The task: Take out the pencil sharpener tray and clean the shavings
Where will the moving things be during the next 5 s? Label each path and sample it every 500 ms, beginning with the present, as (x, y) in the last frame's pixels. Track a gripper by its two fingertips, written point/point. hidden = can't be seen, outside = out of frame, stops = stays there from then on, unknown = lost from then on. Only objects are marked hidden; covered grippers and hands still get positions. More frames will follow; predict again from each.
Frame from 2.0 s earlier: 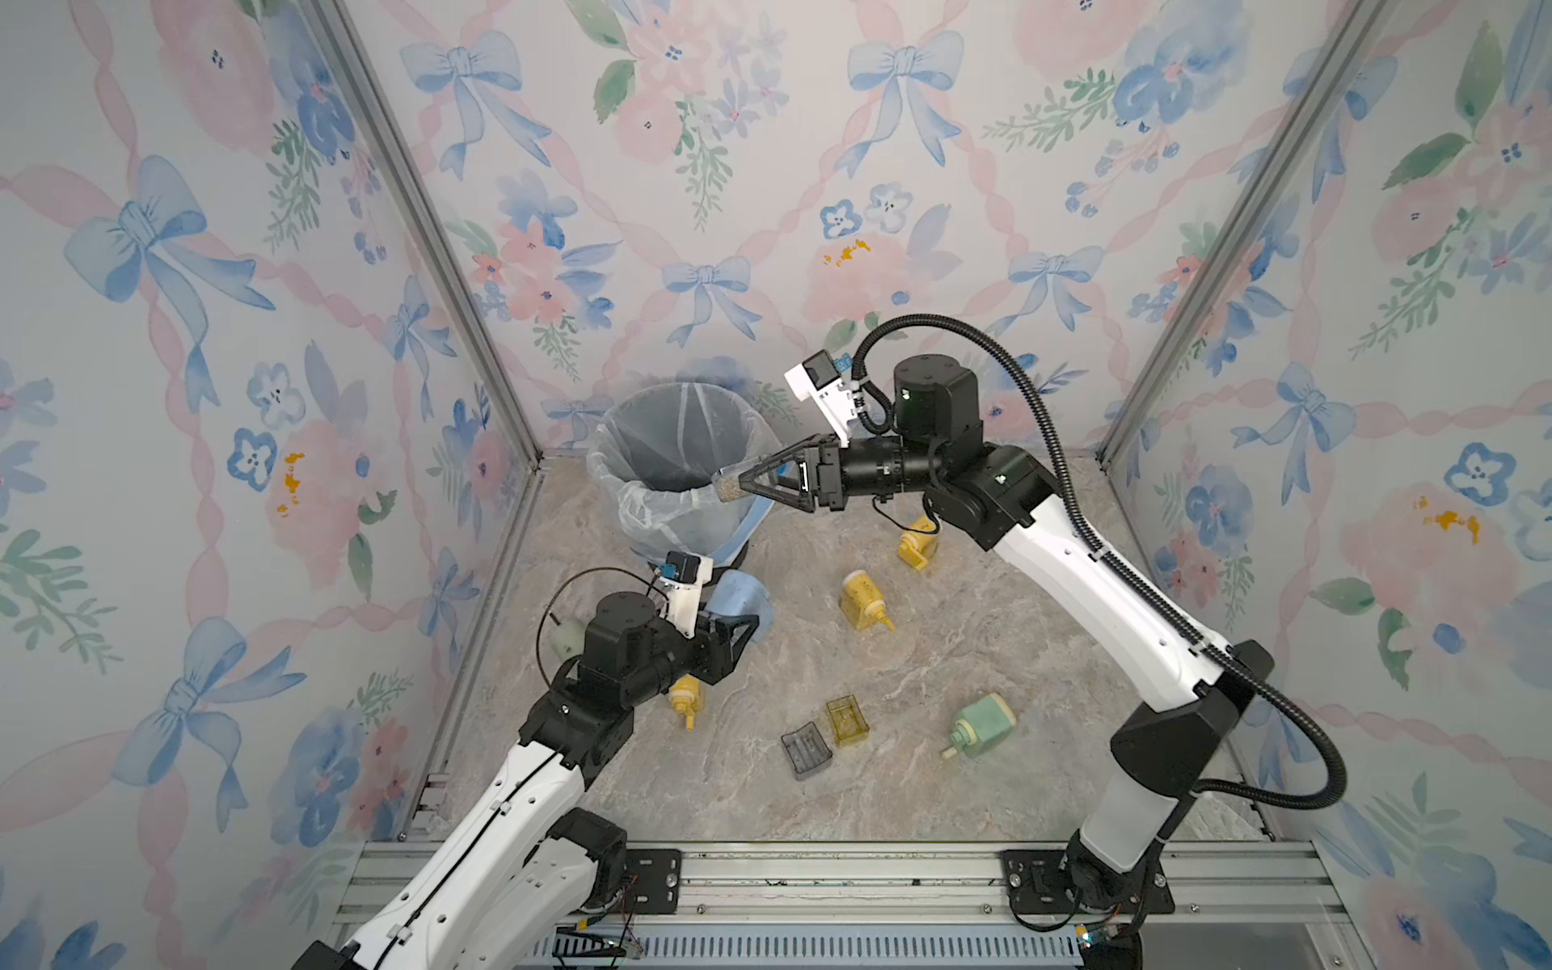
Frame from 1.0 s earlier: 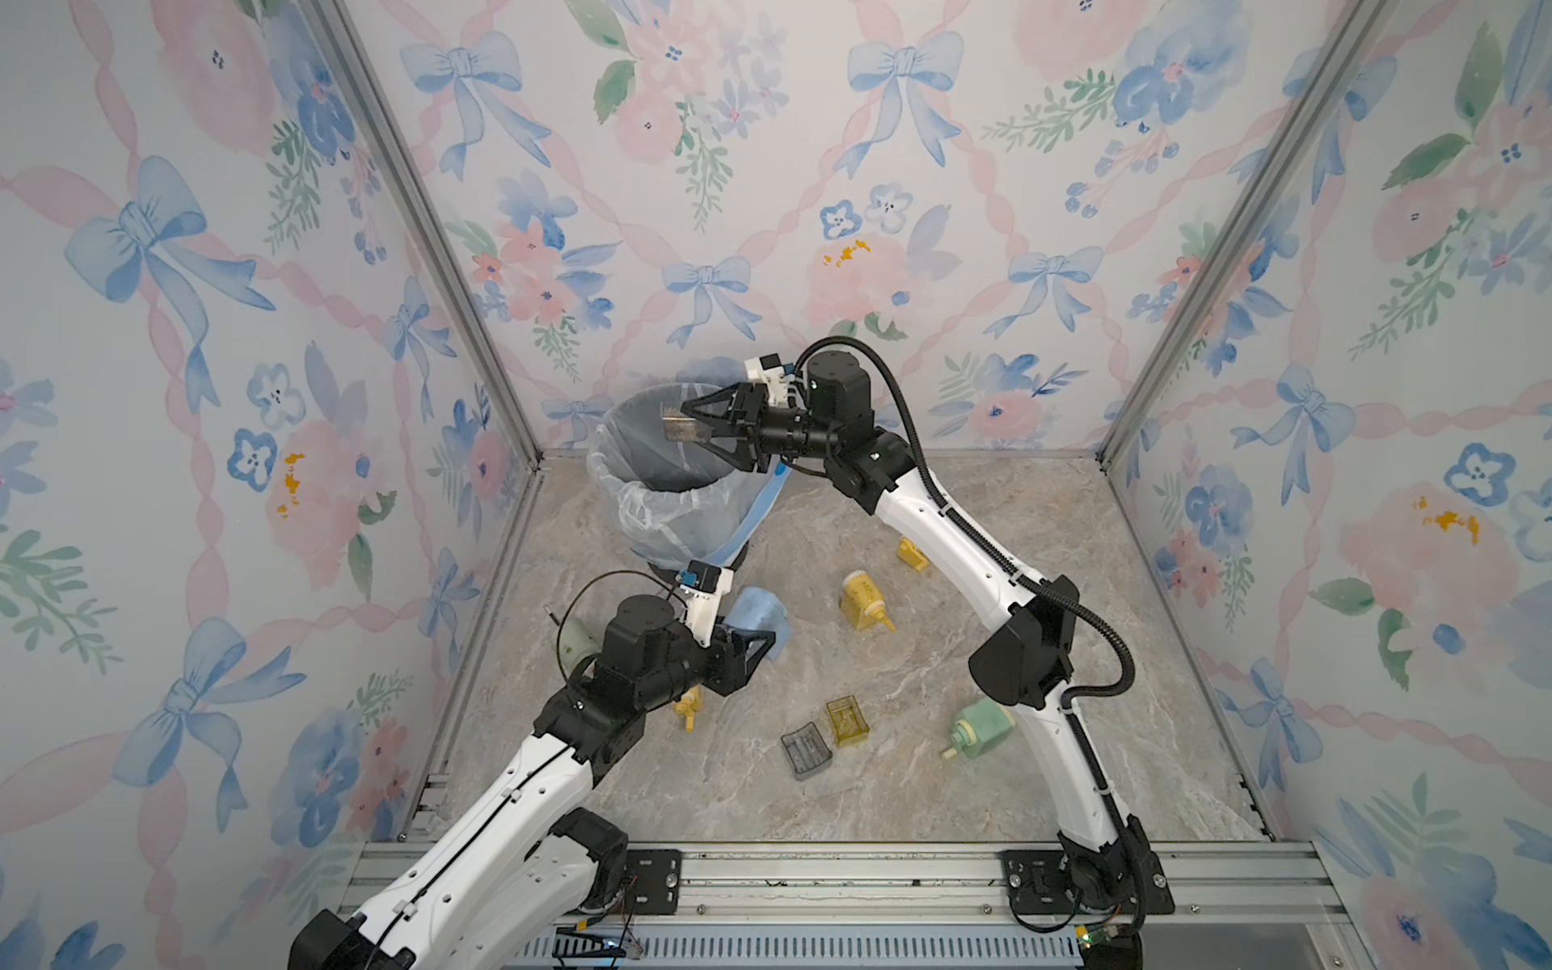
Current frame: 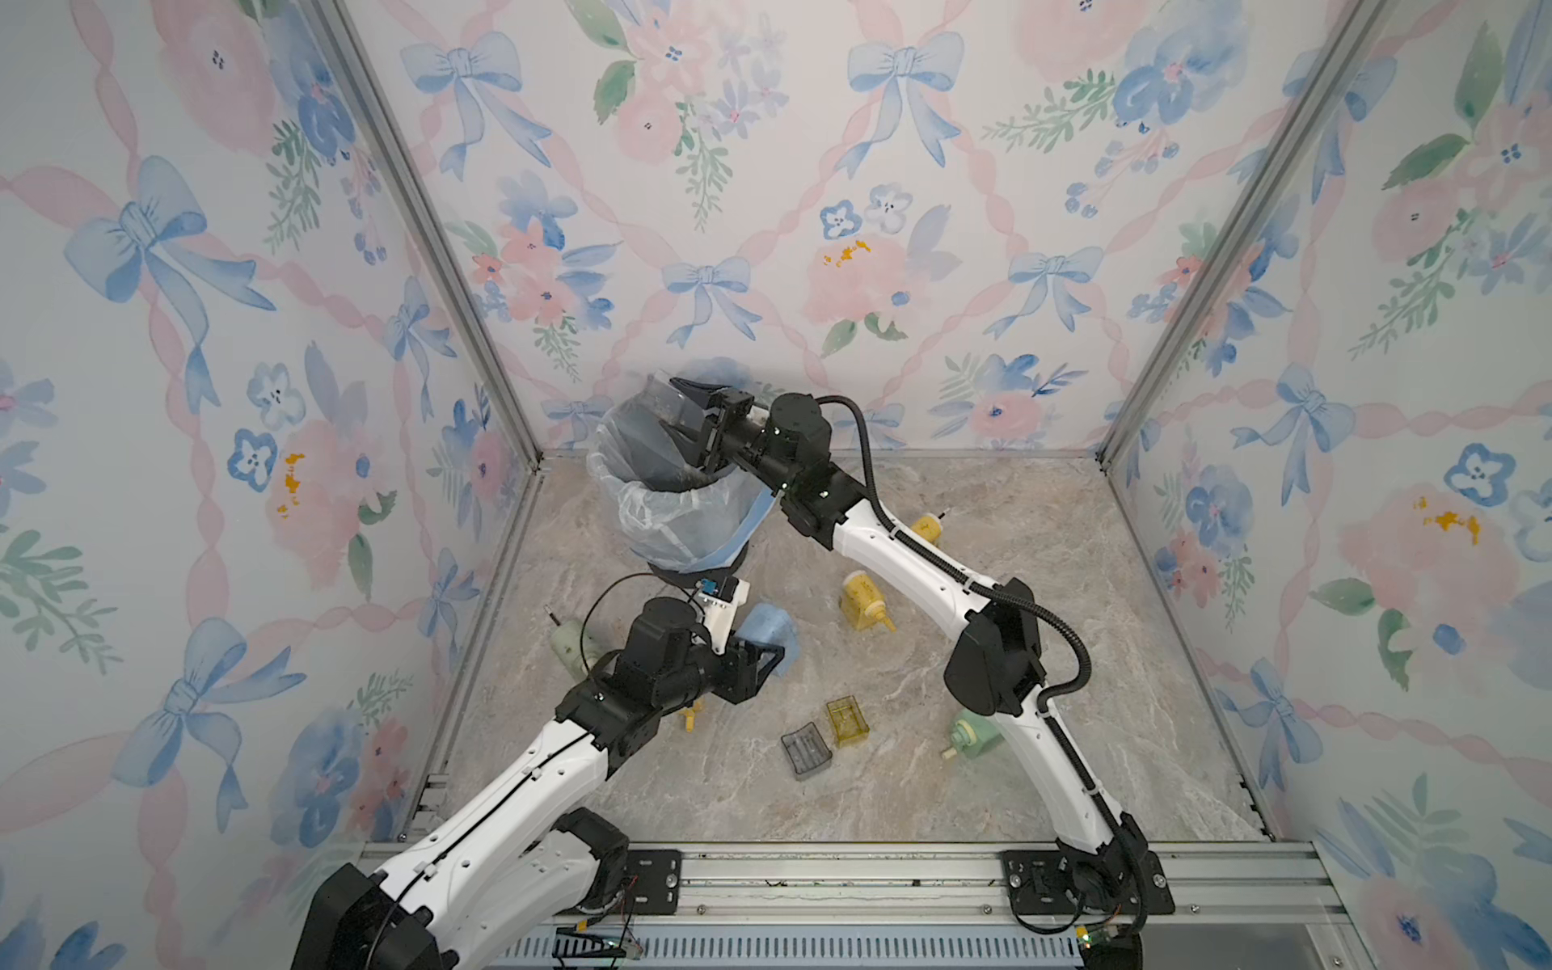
blue pencil sharpener: (761, 633) (752, 628) (744, 633) (734, 645) (733, 660) (736, 668) (739, 672) (743, 677) (746, 679) (744, 679) hidden
clear grey shavings tray: (679, 407) (672, 422) (674, 424) (681, 426) (691, 430) (713, 436) (757, 435) (805, 439) (845, 468) (872, 531) (886, 609)
robot's left gripper: (752, 641)/(780, 652) (742, 634)/(773, 642) (732, 642)/(766, 646) (716, 645)/(751, 643) (706, 670)/(741, 667) (711, 679)/(745, 677) (716, 682)/(751, 680) (722, 683)/(757, 682) (719, 694)/(765, 695) (721, 680)/(782, 682) (726, 663)/(788, 666)
robot's right gripper: (669, 381)/(659, 418) (670, 394)/(656, 428) (673, 397)/(659, 432) (678, 358)/(658, 394) (684, 404)/(669, 438) (721, 400)/(705, 434) (771, 409)/(760, 441) (809, 432)/(804, 462) (853, 441)/(857, 466) (882, 520)/(902, 531) (889, 618)/(917, 616)

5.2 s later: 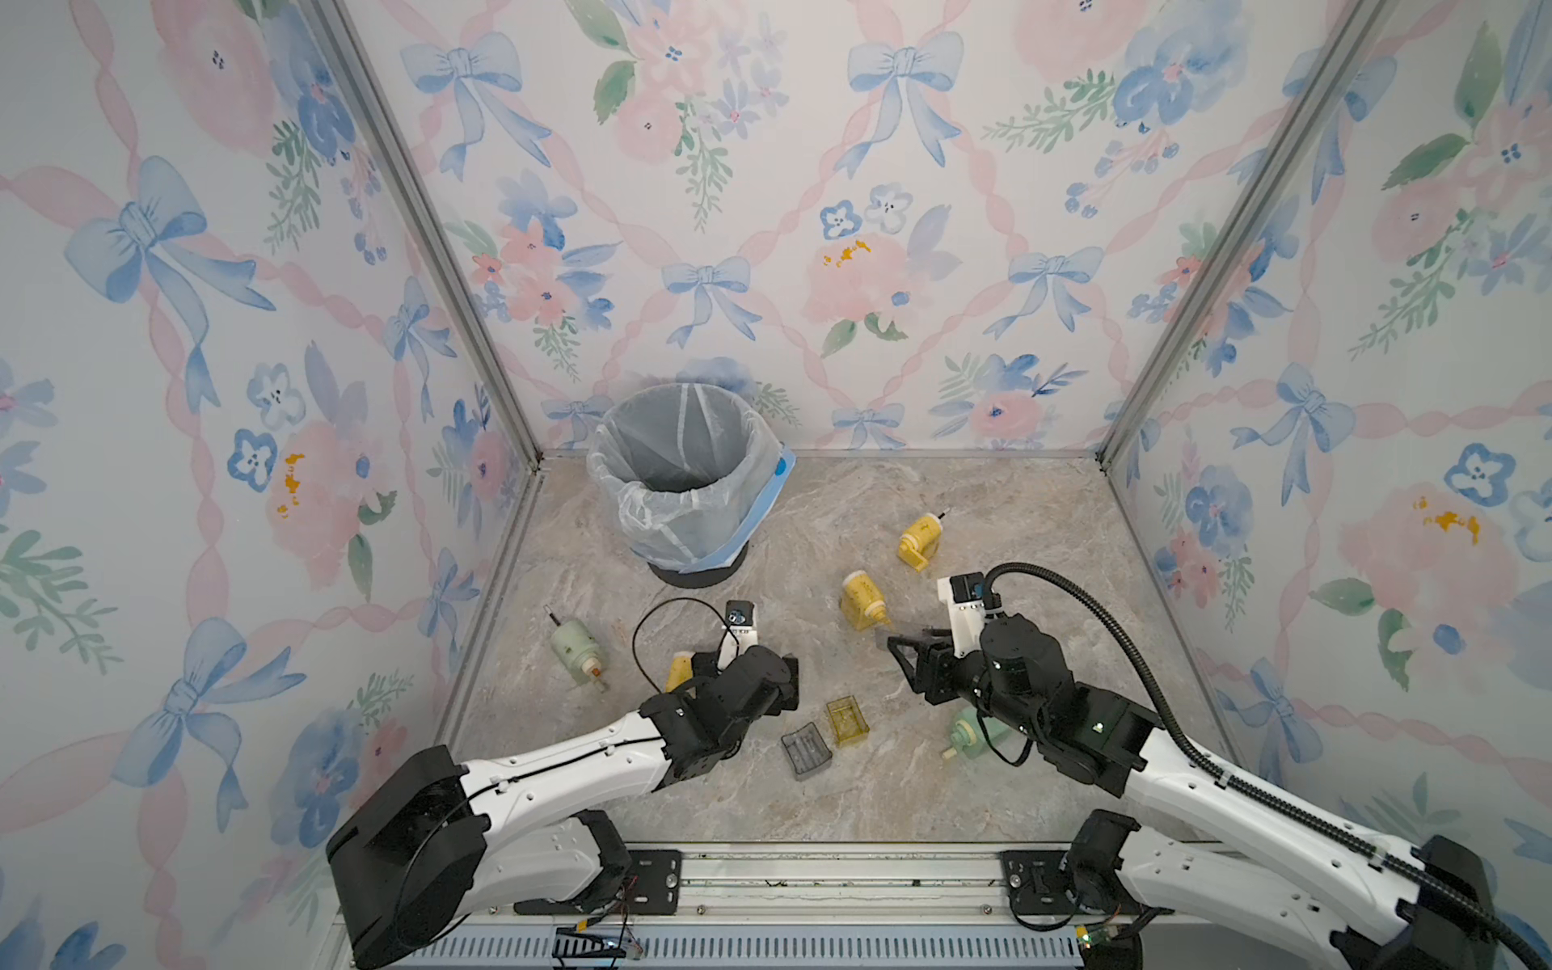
clear grey shavings tray: (892, 640) (905, 661) (899, 679) (883, 698) (871, 711) (868, 715) hidden hidden hidden hidden hidden
robot's left gripper: (727, 654)/(789, 658) (724, 625)/(789, 634) (701, 611)/(767, 622) (696, 610)/(763, 619) (696, 611)/(763, 620) (696, 611)/(763, 620) (696, 611)/(763, 621) (698, 612)/(765, 622) stops
robot's right gripper: (890, 642)/(920, 635) (897, 663)/(929, 653) (888, 685)/(920, 675) (866, 704)/(897, 694) (855, 711)/(890, 701) (851, 703)/(888, 693) (846, 712)/(875, 703) (842, 726)/(859, 720) (843, 724)/(856, 722) (850, 731)/(860, 730) (841, 739)/(858, 739)

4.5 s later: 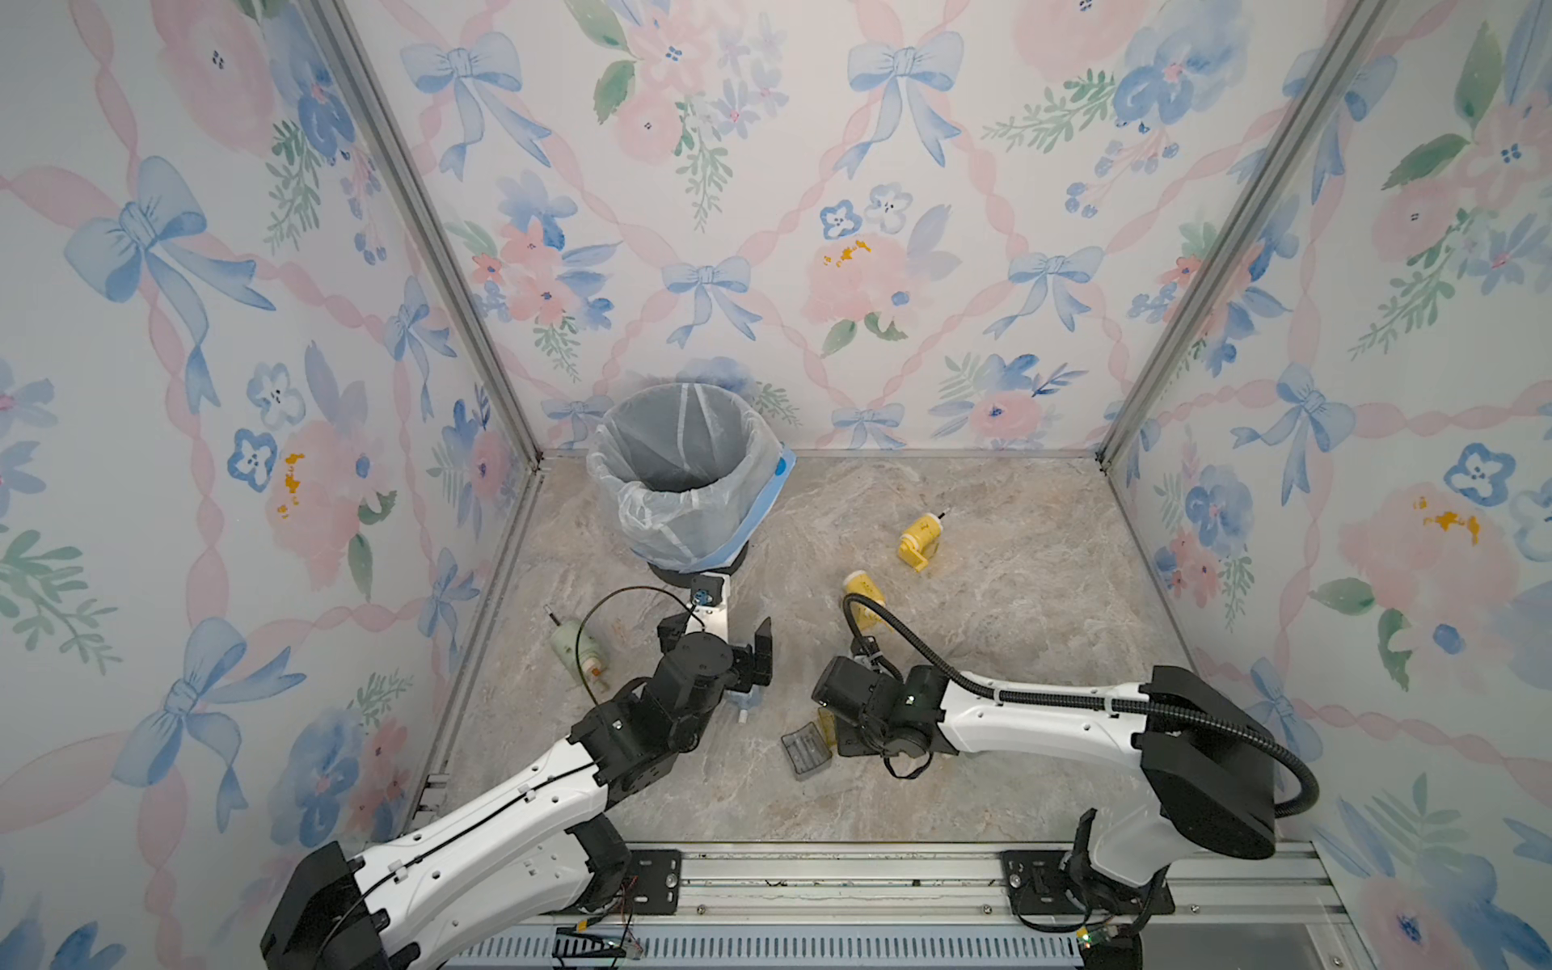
robot's left gripper: (702, 611)/(768, 622) (709, 613)/(774, 625) (769, 629)/(829, 654) (853, 672)/(905, 718) (939, 700)/(985, 762) (968, 714)/(1008, 780) (974, 701)/(1017, 763) (966, 706)/(1005, 758) (974, 711)/(1008, 758) (981, 717)/(1007, 752) (972, 719)/(995, 753)
robot's right gripper: (850, 731)/(860, 730) (841, 739)/(858, 739) (846, 695)/(896, 693) (956, 638)/(1020, 652) (983, 651)/(1048, 661) (996, 651)/(1061, 661) (995, 655)/(1060, 666) (991, 655)/(1055, 668) (990, 652)/(1054, 665) (992, 650)/(1055, 663) (983, 639)/(1045, 653)

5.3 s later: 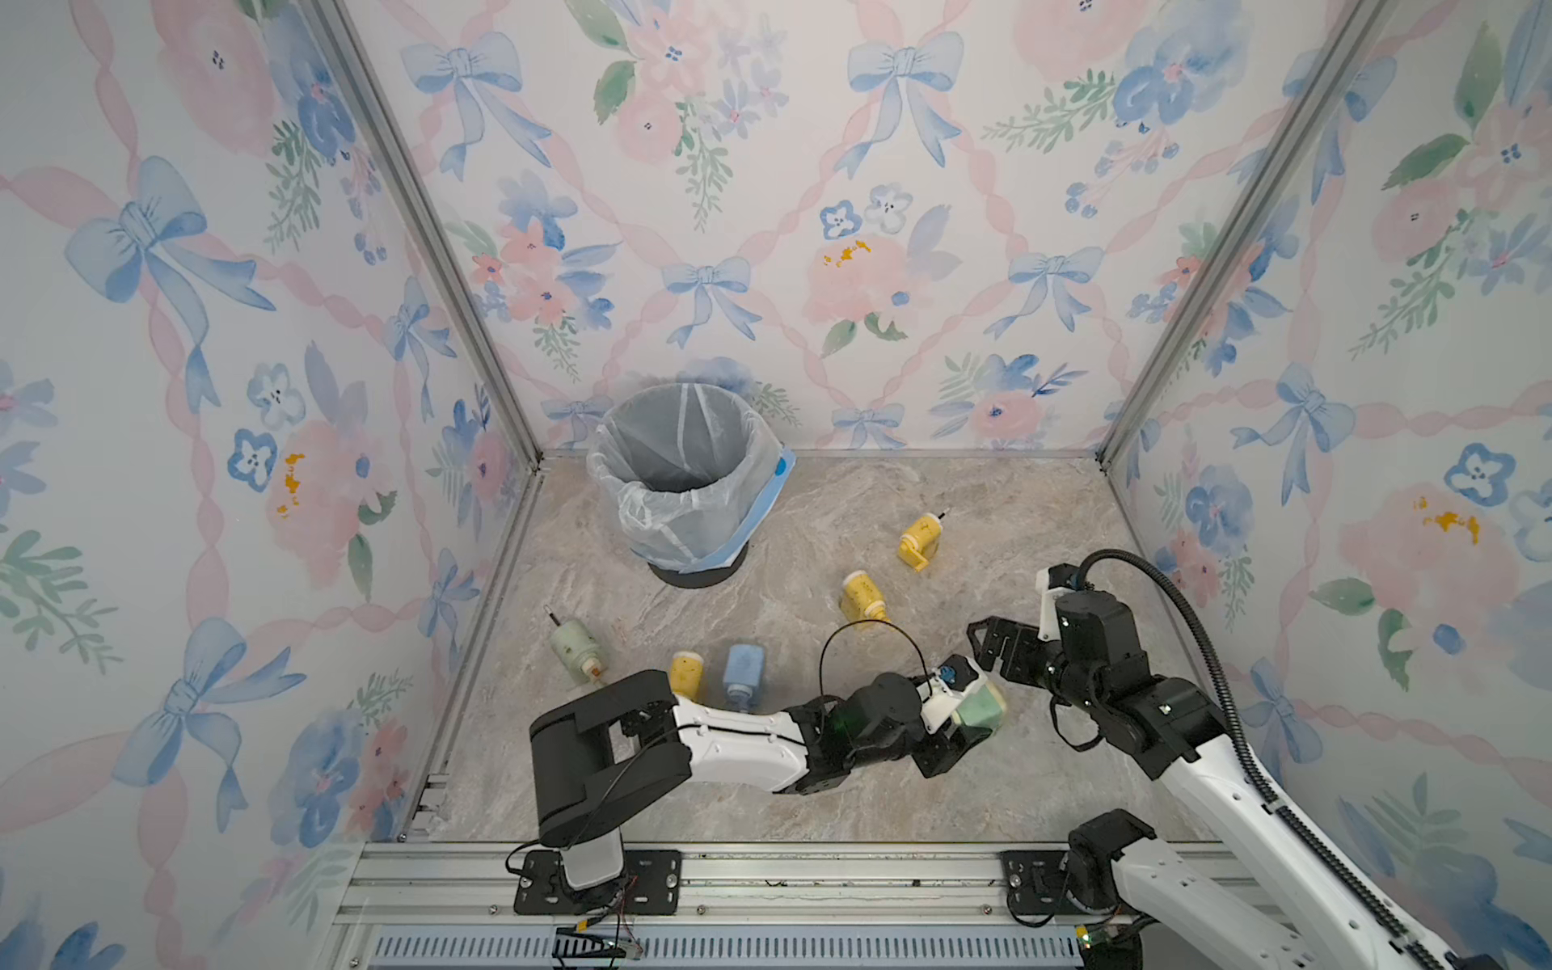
green pencil sharpener: (975, 711) (931, 693) (897, 690) (862, 687) (829, 684) (822, 684) stops
robot's left gripper: (963, 697)/(987, 732) (918, 678)/(943, 711) (853, 630)/(877, 660) (832, 644)/(847, 674) (837, 672)/(840, 706) (832, 675)/(830, 707) stops
robot's right gripper: (971, 628)/(1029, 643) (953, 626)/(1008, 636) (935, 627)/(983, 631) (904, 645)/(939, 631) (893, 685)/(900, 652) (874, 720)/(883, 677) (847, 714)/(855, 674) (846, 708)/(850, 678) (856, 702)/(860, 673) (850, 712)/(855, 672) (841, 706)/(846, 669)

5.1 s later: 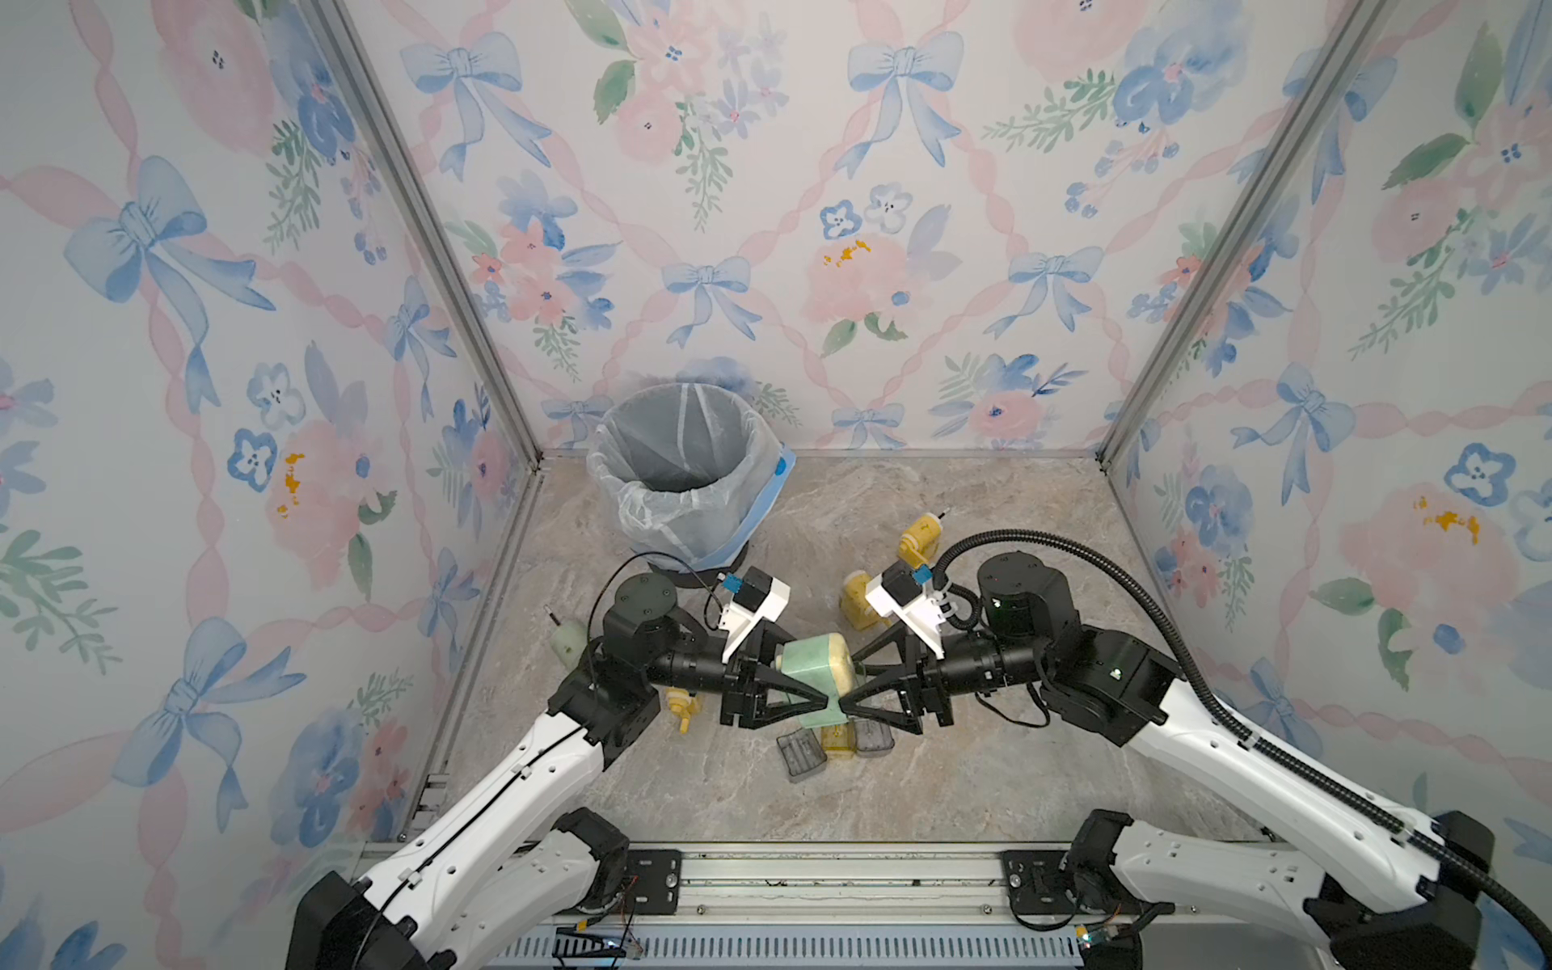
green pencil sharpener: (815, 677) (812, 677) (808, 674) (786, 652) (744, 636) (702, 619) stops
clear green shavings tray: hidden (839, 686) (851, 684) (866, 679) (823, 614) (780, 549) (701, 485) (674, 451) (679, 423) (653, 406) (665, 396)
robot's left gripper: (826, 668)/(824, 701) (824, 667)/(821, 699) (819, 663)/(817, 696) (799, 637)/(798, 673) (757, 602)/(774, 628) (693, 610)/(723, 620) stops
robot's right gripper: (841, 706)/(846, 669) (842, 703)/(845, 672) (858, 694)/(861, 663) (879, 684)/(884, 655) (868, 650)/(870, 622) (805, 556)/(807, 537) (712, 480)/(722, 475) (681, 440)/(696, 453) (685, 395)/(690, 426) (661, 385)/(652, 422) (681, 356)/(656, 386)

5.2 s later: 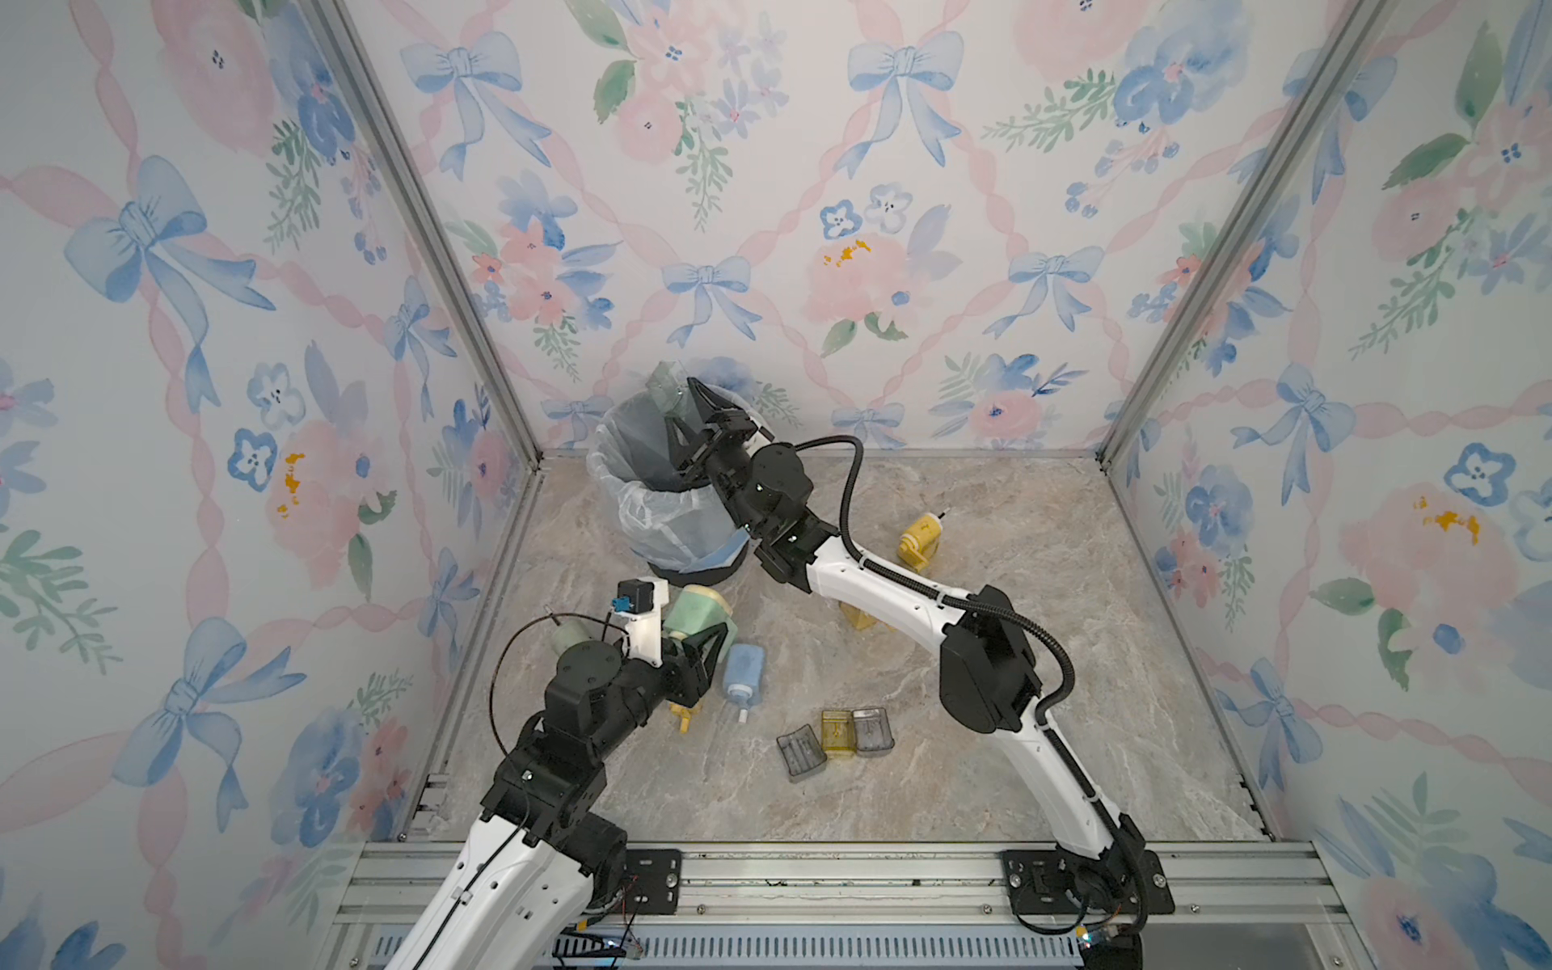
green pencil sharpener: (696, 621) (696, 623) (698, 624) (712, 628) (741, 636) (761, 638) (776, 645) (791, 657) stops
clear green shavings tray: (672, 393) (673, 380) (694, 422) (728, 434) (766, 483) (837, 531) (888, 594) (909, 650) (920, 686) (918, 697) (917, 706)
robot's left gripper: (691, 620)/(724, 628) (691, 622)/(724, 630) (694, 624)/(727, 631) (703, 627)/(736, 631) (732, 636)/(767, 641) (747, 638)/(784, 644) (762, 646)/(798, 653) (773, 657)/(809, 665) (783, 657)/(818, 665) stops
robot's right gripper: (687, 379)/(665, 407) (695, 388)/(672, 418) (699, 412)/(687, 443) (727, 426)/(729, 448) (780, 470)/(796, 480) (842, 531)/(866, 535) (891, 586)/(919, 585) (910, 646)/(941, 642) (915, 686)/(947, 680) (909, 707)/(941, 702) (908, 714)/(940, 710)

